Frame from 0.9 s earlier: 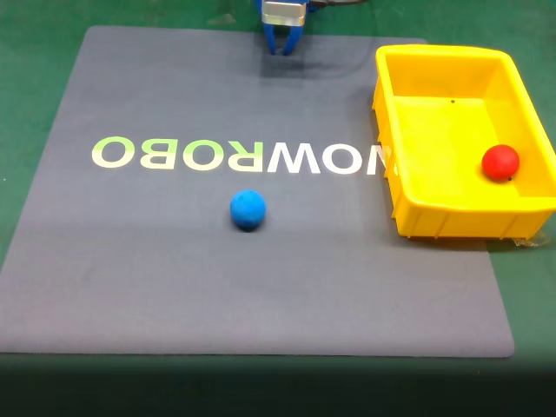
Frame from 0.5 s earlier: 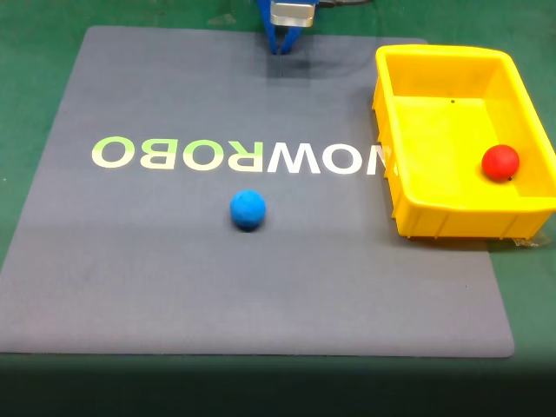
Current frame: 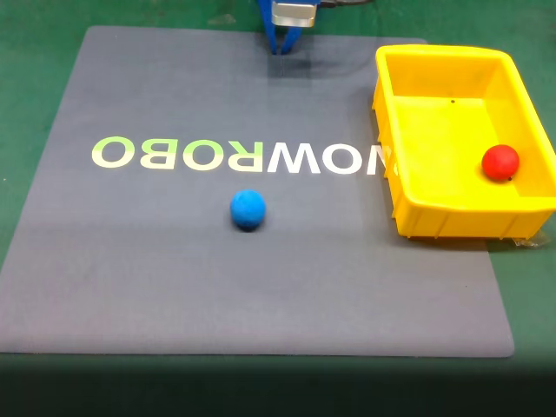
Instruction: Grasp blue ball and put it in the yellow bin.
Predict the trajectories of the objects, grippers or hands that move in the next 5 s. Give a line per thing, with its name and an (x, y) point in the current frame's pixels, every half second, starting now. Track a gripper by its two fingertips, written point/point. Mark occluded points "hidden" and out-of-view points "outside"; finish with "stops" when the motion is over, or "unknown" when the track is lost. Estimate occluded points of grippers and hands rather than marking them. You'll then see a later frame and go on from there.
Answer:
blue ball: (248, 208) (248, 208) (248, 208) (248, 208) (248, 208) (248, 208) (248, 208) (237, 208) (246, 165) (333, 114) (439, 64)
blue robot gripper: (274, 53)/(283, 53) (272, 39)/(323, 41) (247, 61)/(315, 63) (228, 109)/(303, 109) (215, 171)/(291, 170) (210, 211)/(286, 211) (218, 228)/(275, 230) (219, 229)/(252, 232) (226, 188)/(262, 192) (316, 140)/(351, 140) (426, 91)/(459, 87)

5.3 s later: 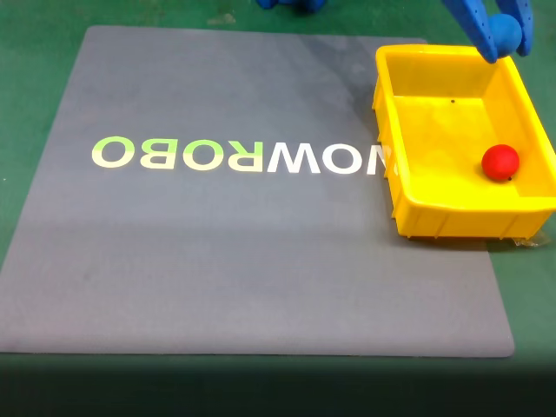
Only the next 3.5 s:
blue ball: (502, 35) (463, 155) (466, 154) stops
blue robot gripper: (492, 63)/(524, 56) (470, 56)/(538, 30) (408, 34)/(463, 18) (281, 29)/(290, 28) (265, 56)/(274, 56) (265, 55)/(275, 55) stops

